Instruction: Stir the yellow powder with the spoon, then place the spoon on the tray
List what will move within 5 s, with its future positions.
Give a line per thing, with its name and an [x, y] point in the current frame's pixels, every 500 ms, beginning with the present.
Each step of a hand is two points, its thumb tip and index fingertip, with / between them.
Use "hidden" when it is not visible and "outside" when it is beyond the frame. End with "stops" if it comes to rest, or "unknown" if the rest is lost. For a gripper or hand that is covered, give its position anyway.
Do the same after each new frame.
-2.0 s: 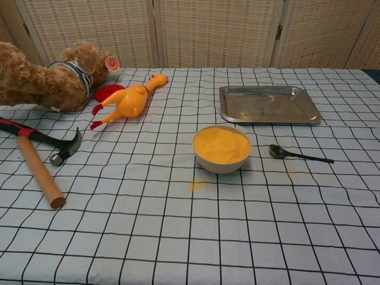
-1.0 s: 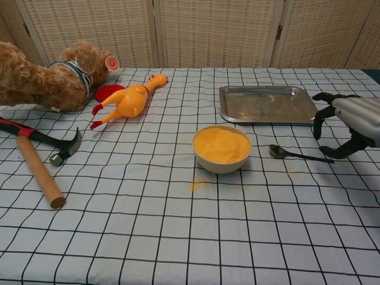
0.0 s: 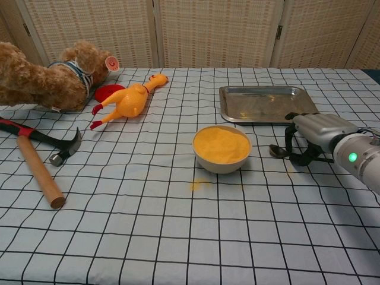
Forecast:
dark metal spoon: [298, 155] [300, 150] [271, 127] [240, 126] [232, 137] [235, 140] [235, 140] [235, 140] [235, 140] [235, 141] [233, 134]
five-fingered robot hand: [291, 157]/[289, 151] [292, 153]/[294, 148] [262, 130]/[264, 125] [233, 131]/[234, 125] [230, 141]/[227, 135] [243, 144]/[239, 135] [253, 140]/[244, 126] [270, 140]/[266, 132] [270, 143]/[268, 136] [267, 142]/[267, 137] [263, 135]/[264, 130]

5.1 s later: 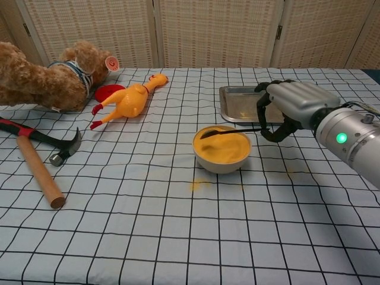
dark metal spoon: [232, 132] [229, 124] [232, 134] [237, 124] [232, 134] [240, 133] [244, 135] [243, 138] [237, 129] [252, 148] [245, 144]
five-fingered robot hand: [262, 132]/[264, 128] [258, 121]/[260, 117] [261, 133]/[262, 128] [268, 120]/[269, 115] [261, 130]/[262, 125] [272, 129]/[273, 124] [276, 130]/[277, 125] [274, 133]/[275, 129] [268, 126]/[270, 122] [285, 145]/[286, 140] [275, 141]/[275, 136]

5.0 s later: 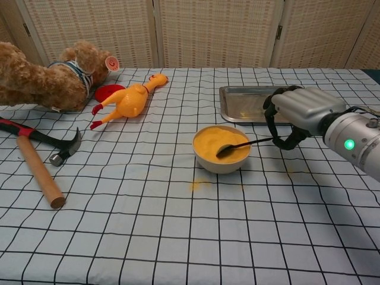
dark metal spoon: [245, 144] [239, 133] [236, 132] [240, 138] [248, 125] [244, 129] [248, 135] [247, 120] [260, 106] [263, 107] [258, 113]
five-fingered robot hand: [275, 141]/[275, 136] [268, 131]/[269, 127] [264, 132]/[264, 128] [268, 137]/[269, 133] [277, 122]/[278, 118] [272, 123]/[273, 119] [277, 126]/[278, 122] [277, 115]/[277, 110] [287, 105]/[288, 101] [286, 107]/[286, 96] [291, 106]/[281, 65]

